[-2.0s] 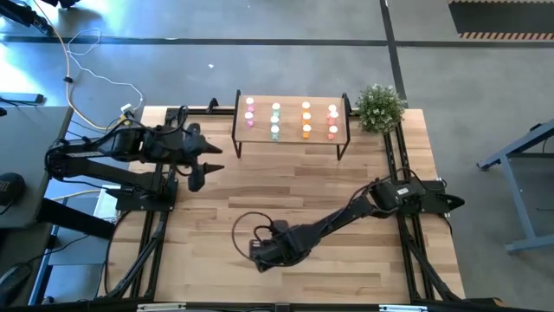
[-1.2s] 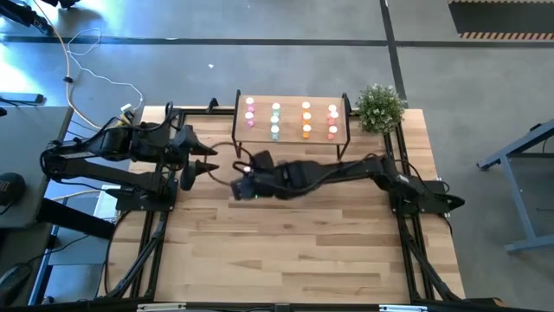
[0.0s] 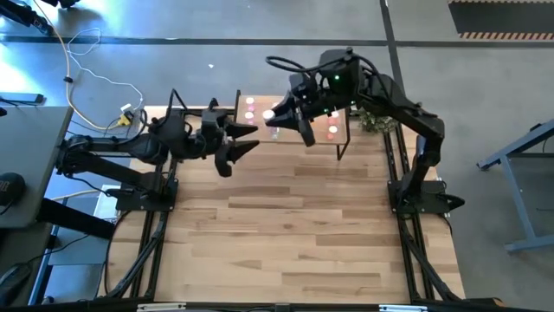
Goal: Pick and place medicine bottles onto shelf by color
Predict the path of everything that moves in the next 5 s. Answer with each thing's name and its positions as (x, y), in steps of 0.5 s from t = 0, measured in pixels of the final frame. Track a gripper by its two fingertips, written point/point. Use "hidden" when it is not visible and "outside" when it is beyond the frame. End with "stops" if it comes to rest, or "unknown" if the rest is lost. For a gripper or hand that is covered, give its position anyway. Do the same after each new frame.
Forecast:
purple bottle with white cap: (269, 119) (272, 127) (270, 125) (270, 125) (269, 126) (270, 124) (268, 120) (258, 129) (252, 140) (249, 139) (248, 132)
robot's left gripper: (257, 129)/(259, 141) (273, 128)/(275, 141) (275, 124)/(276, 136) (275, 124)/(277, 133) (276, 125)/(277, 131) (276, 125)/(277, 131) (274, 121)/(276, 126) (258, 126)/(262, 130) (252, 138)/(256, 141) (248, 141)/(253, 142) (248, 132)/(253, 133)
robot's right gripper: (267, 122)/(267, 117) (271, 131)/(270, 125) (269, 129)/(268, 123) (269, 131)/(268, 126) (269, 131)/(268, 126) (270, 130)/(268, 121) (267, 113)/(266, 102) (306, 51)/(308, 39) (327, 30)/(331, 18) (325, 38)/(329, 26) (325, 41)/(329, 29)

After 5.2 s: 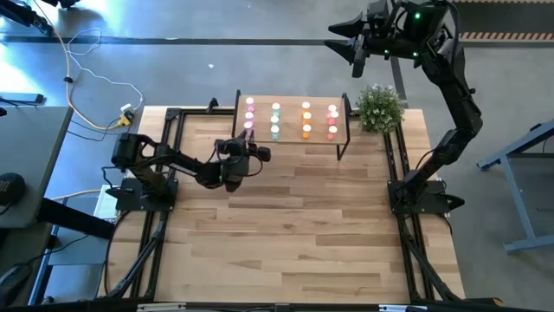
robot's left gripper: (247, 130)/(252, 130) (248, 129)/(253, 130) (248, 129)/(253, 130) (246, 128)/(255, 130) (244, 124)/(254, 126) (246, 125)/(256, 126) (239, 115)/(249, 116) (218, 91)/(227, 95) (228, 107)/(234, 115) (230, 104)/(236, 111) (228, 100)/(234, 107)
robot's right gripper: (325, 41)/(329, 29) (325, 41)/(329, 29) (325, 41)/(329, 29) (325, 41)/(329, 29) (325, 41)/(329, 29) (325, 41)/(329, 29) (322, 40)/(326, 29) (305, 46)/(310, 37) (309, 56)/(315, 48) (341, 74)/(348, 65) (337, 86)/(344, 79)

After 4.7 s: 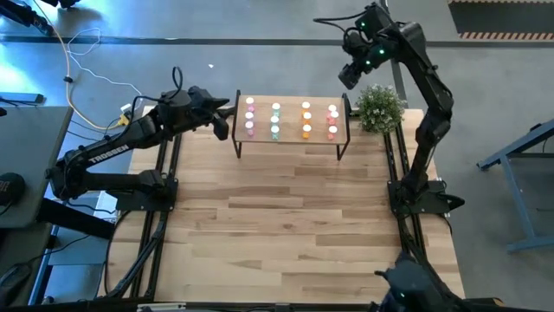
robot's left gripper: (230, 101)/(236, 108) (228, 100)/(234, 107) (228, 100)/(234, 107) (228, 100)/(234, 107) (228, 100)/(234, 107) (232, 104)/(237, 112) (239, 104)/(242, 113) (244, 108)/(247, 116) stops
robot's right gripper: (342, 77)/(348, 70) (334, 97)/(341, 91) (329, 111)/(335, 104) (329, 110)/(335, 103) (330, 107)/(337, 100) (324, 85)/(331, 77) (328, 71)/(335, 63) stops

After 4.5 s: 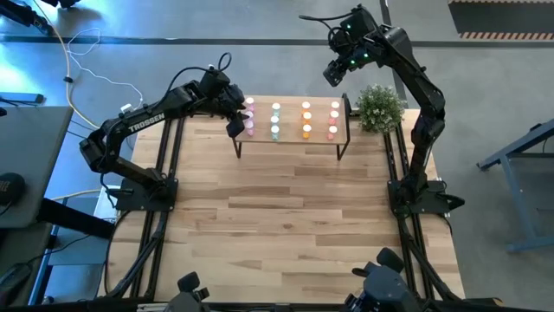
robot's left gripper: (245, 110)/(248, 117) (244, 108)/(247, 116) (240, 105)/(244, 112) (243, 135)/(244, 144) (227, 154)/(227, 163) (216, 160)/(216, 168) (218, 159)/(219, 168) stops
robot's right gripper: (328, 71)/(335, 64) (328, 71)/(335, 64) (326, 74)/(334, 66) (306, 89)/(311, 81) (292, 106)/(296, 96) (287, 113)/(291, 101) (317, 91)/(321, 78) (362, 102)/(367, 89) (357, 130)/(360, 119) (353, 151)/(355, 142) (355, 164)/(355, 155)

